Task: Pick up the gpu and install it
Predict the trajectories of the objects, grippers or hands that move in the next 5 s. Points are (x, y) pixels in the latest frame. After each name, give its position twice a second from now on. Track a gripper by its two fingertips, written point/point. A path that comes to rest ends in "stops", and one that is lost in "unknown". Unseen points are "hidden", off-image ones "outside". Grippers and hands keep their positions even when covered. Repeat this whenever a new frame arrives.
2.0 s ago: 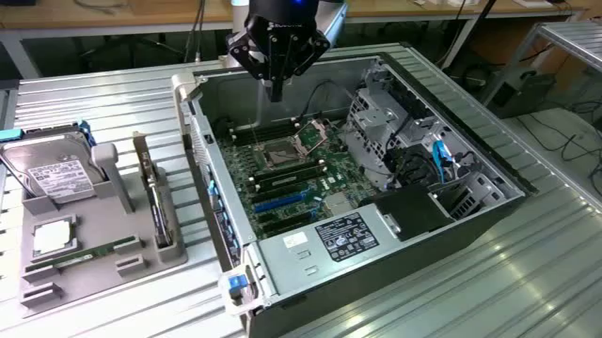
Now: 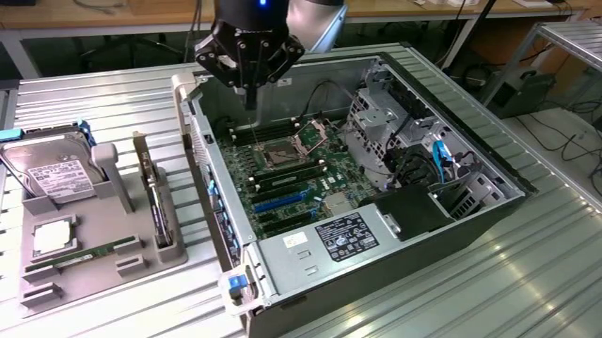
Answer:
gripper: (252, 105)/(251, 105) (232, 112)/(231, 112) (216, 119)/(216, 119) (197, 128)/(197, 128) (180, 136)/(179, 136) (162, 144)/(162, 144) (148, 153)/(148, 153) (146, 155)/(146, 155) (146, 155)/(146, 155) (146, 155)/(146, 155) (155, 154)/(137, 157)

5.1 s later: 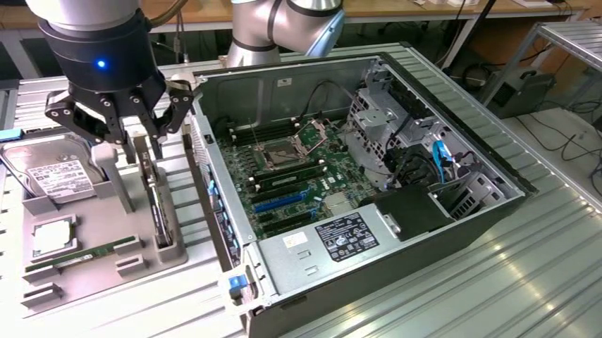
gripper: (156, 154)/(137, 157) (159, 161)/(136, 165) (157, 168)/(134, 172) (155, 173)/(133, 177) (156, 177)/(134, 182) (157, 180)/(136, 185) (158, 183)/(137, 187) (159, 186)/(139, 190) (160, 189)/(140, 193) (161, 192)/(142, 197) (163, 197)/(143, 201)

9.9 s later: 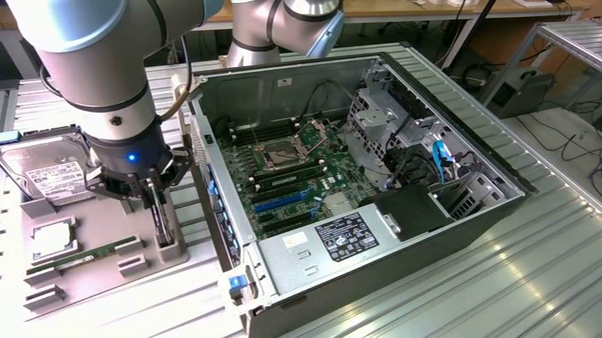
graphics card: (156, 199) (156, 200) (156, 201) (155, 202) (155, 203) (155, 203) (153, 198) (150, 190) (145, 179) (151, 170) (158, 160)
gripper: (160, 202)/(149, 205) (161, 202)/(149, 205) (161, 203)/(150, 206) (161, 206)/(150, 209) (161, 206)/(150, 209) (161, 206)/(150, 209) (160, 202)/(148, 205) (158, 196)/(146, 199) (153, 182)/(141, 185) (151, 171)/(138, 174) (152, 162)/(138, 165)

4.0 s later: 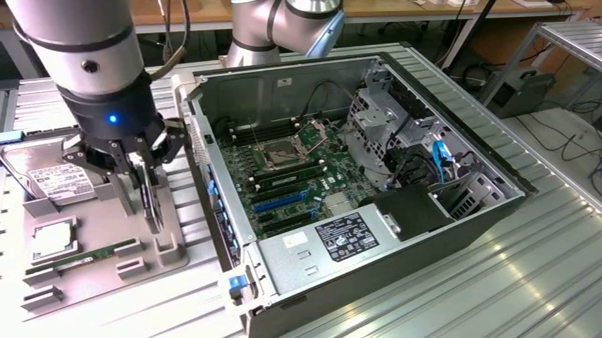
graphics card: (145, 179) (151, 170) (158, 160) (164, 150) (170, 141) (191, 135) (211, 129) (232, 123) (253, 121) (275, 122) (296, 123)
gripper: (153, 182)/(141, 185) (151, 171)/(138, 174) (152, 162)/(138, 165) (158, 150)/(143, 153) (174, 134)/(158, 137) (192, 119)/(176, 122) (218, 111)/(203, 113) (238, 107)/(224, 110) (256, 107)/(243, 109) (275, 109)/(263, 111) (296, 113)/(284, 115)

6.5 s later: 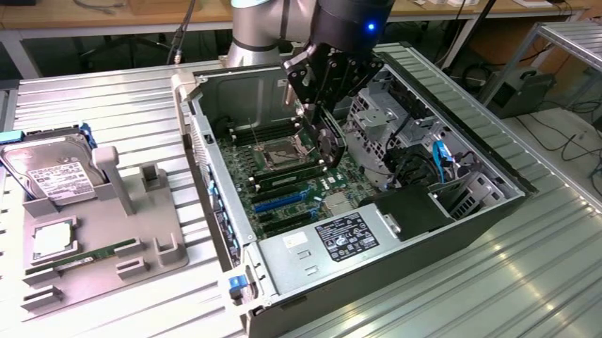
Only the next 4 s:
graphics card: (320, 128) (320, 128) (319, 128) (319, 128) (318, 128) (315, 128) (313, 129) (310, 131) (307, 134)
gripper: (323, 118)/(312, 119) (323, 118)/(312, 119) (323, 118)/(313, 120) (322, 119)/(312, 122) (320, 122)/(311, 126) (319, 125)/(310, 129) (317, 128)/(310, 133) (315, 130)/(309, 136) (314, 132)/(309, 139)

